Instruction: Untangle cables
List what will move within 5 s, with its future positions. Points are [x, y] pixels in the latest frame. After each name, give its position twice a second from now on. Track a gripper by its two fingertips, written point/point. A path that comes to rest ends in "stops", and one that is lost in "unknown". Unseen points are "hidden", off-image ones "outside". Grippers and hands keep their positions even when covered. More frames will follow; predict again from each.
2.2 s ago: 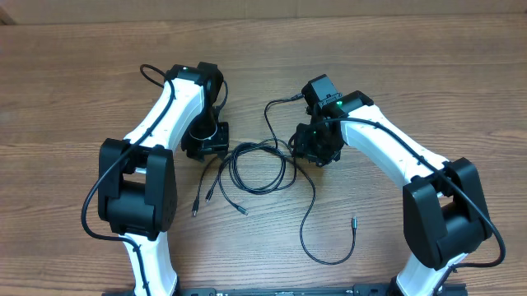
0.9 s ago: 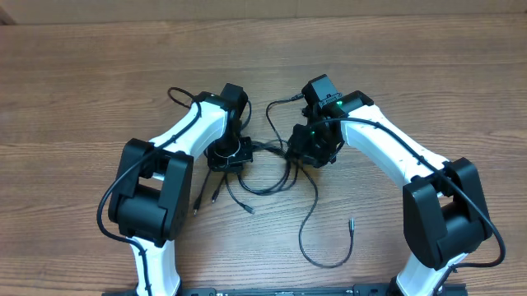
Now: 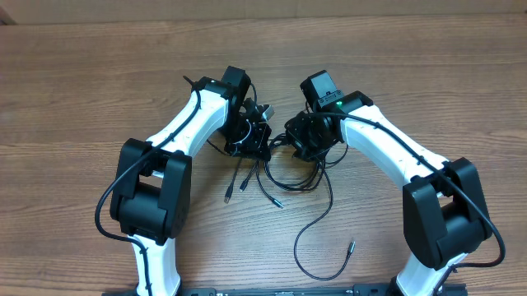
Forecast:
long black cable with silver plugs: [306, 200] [309, 199] [310, 197] [307, 189] [306, 185] [307, 187] [306, 187] [306, 187] [307, 187] [305, 185] [304, 183]
black USB cable 1: [288, 160] [292, 159] [292, 158] [287, 154] [282, 151] [283, 154] [286, 154] [287, 153] [288, 153] [286, 152] [282, 151]
black USB cable 2: [291, 158] [296, 158] [295, 156] [290, 152] [285, 149] [286, 151] [287, 151] [288, 150] [289, 150] [286, 149] [283, 149]
robot's left gripper: [269, 159]/[269, 159] [276, 159]/[276, 159] [279, 160]/[279, 160] [283, 160]/[283, 160] [282, 161]/[282, 161] [281, 166]/[281, 166] [272, 164]/[272, 164] [279, 162]/[279, 162] stops
robot's right gripper: [284, 145]/[294, 153] [286, 144]/[294, 152] [285, 142]/[294, 150] [280, 133]/[294, 146] [269, 136]/[276, 142] [271, 146]/[279, 152] [284, 150]/[294, 158] [277, 145]/[289, 154] [275, 143]/[286, 152] [265, 142]/[274, 148] [263, 146]/[269, 151]

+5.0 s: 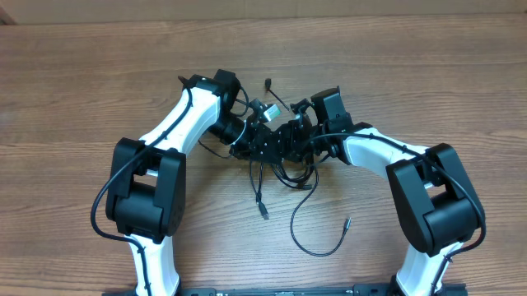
long black cable with silver plugs: [304, 183] [301, 185] [297, 187] [297, 187] [297, 187] [298, 188] [300, 193] [301, 196] stops
black USB cable 1: [282, 151] [281, 150] [280, 150] [280, 150] [280, 151] [281, 152] [287, 156] [290, 158] stops
black USB cable 2: [283, 149] [282, 148] [281, 147] [281, 148] [281, 148] [283, 150] [288, 153] [291, 156] stops
robot's left gripper: [281, 161]/[281, 161] [276, 163]/[276, 163] [256, 161]/[259, 161] [245, 161]/[263, 161] [251, 161]/[261, 160] [256, 161]/[256, 161] [267, 162]/[267, 162] [265, 160]/[276, 162] [266, 182]/[283, 180] [264, 183]/[279, 180] [271, 183]/[271, 183]
robot's right gripper: [263, 146]/[269, 151] [275, 157]/[282, 163] [283, 156]/[290, 161] [283, 157]/[290, 162] [283, 158]/[290, 163] stops

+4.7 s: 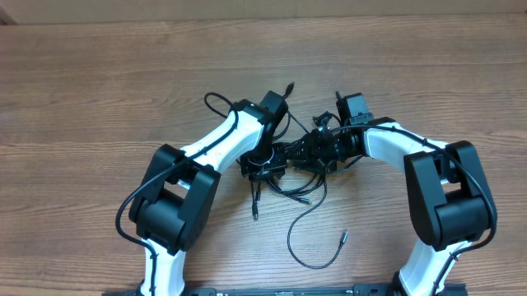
long black cable with silver plugs: [301, 196] [300, 201] [295, 198] [292, 193] [291, 187] [297, 183] [298, 178] [296, 173] stops
black USB cable 1: [289, 159] [291, 161] [290, 158] [288, 151] [288, 144] [290, 143] [289, 139] [286, 132] [287, 136] [292, 137] [297, 138]
black USB cable 2: [291, 156] [293, 159] [290, 154] [287, 147] [287, 140] [290, 139] [289, 135] [286, 129] [287, 132] [291, 135] [296, 138]
robot's left gripper: [264, 181]/[277, 178] [270, 182]/[270, 182] [267, 172]/[267, 172] [264, 154]/[265, 154] [266, 151]/[266, 151] [280, 148]/[280, 148] [286, 143]/[286, 143] [295, 139]/[295, 139] [290, 139]/[290, 139] [272, 140]/[272, 140] [259, 145]/[259, 145]
robot's right gripper: [287, 158]/[294, 165] [287, 158]/[294, 165] [287, 159]/[295, 167] [289, 157]/[296, 166] [283, 150]/[289, 158] [275, 139]/[281, 147] [268, 131]/[275, 140] [261, 127]/[268, 134] [264, 132]/[264, 132] [279, 142]/[279, 142] [306, 118]/[306, 118]

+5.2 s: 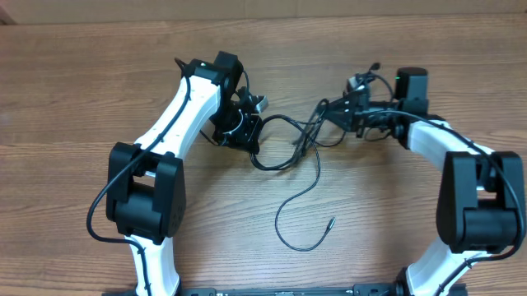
black USB cable 1: [300, 138] [312, 138] [307, 145] [309, 143] [311, 143] stops
black USB cable 2: [298, 139] [309, 138] [305, 143] [306, 140] stops
robot's left gripper: [257, 153]/[257, 153] [256, 154]/[256, 154] [256, 151]/[256, 151] [252, 144]/[265, 144] [247, 143]/[280, 146] [247, 143]/[280, 146] [247, 143]/[280, 146] [247, 143]/[280, 146] [247, 143]/[280, 146] [227, 126]/[262, 120] [164, 120]/[201, 106]
robot's right gripper: [322, 111]/[322, 111] [369, 100]/[368, 104] [374, 132]/[382, 166] [385, 137]/[399, 169] [389, 130]/[404, 162] [389, 130]/[404, 162] [389, 130]/[404, 162] [389, 130]/[404, 162] [389, 130]/[404, 162] [386, 131]/[397, 157] [352, 105]/[352, 105]

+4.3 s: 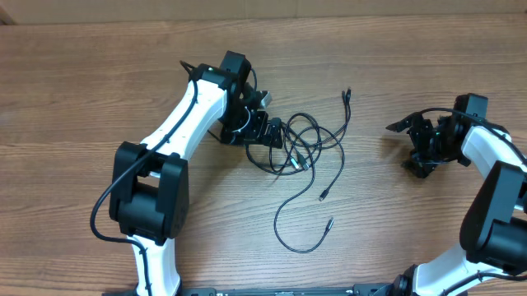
long black cable with silver plugs: [294, 179] [293, 179] [291, 179] [290, 179] [295, 180] [315, 182] stops
black USB cable 1: [315, 144] [315, 144] [315, 144] [315, 144] [323, 145] [349, 145] stops
black USB cable 2: [307, 137] [307, 137] [307, 137] [307, 137] [314, 139] [337, 142] stops
robot's left gripper: [246, 145]/[279, 145] [179, 114]/[215, 100] [161, 118]/[198, 105] stops
robot's right gripper: [388, 130]/[403, 161] [373, 136]/[373, 136] [290, 110]/[294, 112] [275, 142]/[279, 142] [343, 151]/[346, 151] [403, 150]/[403, 151] [329, 136]/[337, 138] [275, 165]/[289, 162] [273, 156]/[279, 154] [281, 158]/[287, 158] [282, 161]/[284, 161]

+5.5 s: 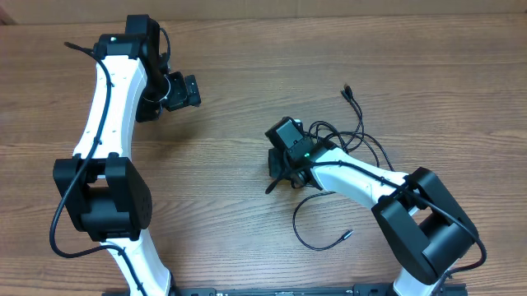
long black cable with silver plugs: [315, 182] [315, 180] [276, 155] [255, 145] [255, 145] [255, 145] [255, 145] [263, 132] [251, 78] [140, 21] [107, 78]
black USB cable 1: [346, 145] [346, 144] [293, 137] [296, 142] [296, 142] [296, 142] [296, 142] [296, 142] [269, 91] [260, 88] [260, 88]
black USB cable 2: [337, 143] [337, 142] [287, 136] [288, 136] [288, 136] [288, 136] [288, 136] [288, 136] [260, 99] [245, 93] [245, 93]
robot's left gripper: [160, 118]/[197, 105] [160, 118]/[197, 105] [160, 118]/[197, 105] [160, 118]/[197, 105] [160, 117]/[197, 104] [179, 127]/[192, 121] [193, 160]/[222, 143] [226, 134]/[226, 134] outside outside outside
robot's right gripper: [277, 162]/[286, 161] [274, 157]/[274, 157] [230, 61]/[230, 61] [249, 60]/[272, 48] [330, 87]/[376, 92] [387, 84]/[431, 99] [406, 80]/[450, 99] stops

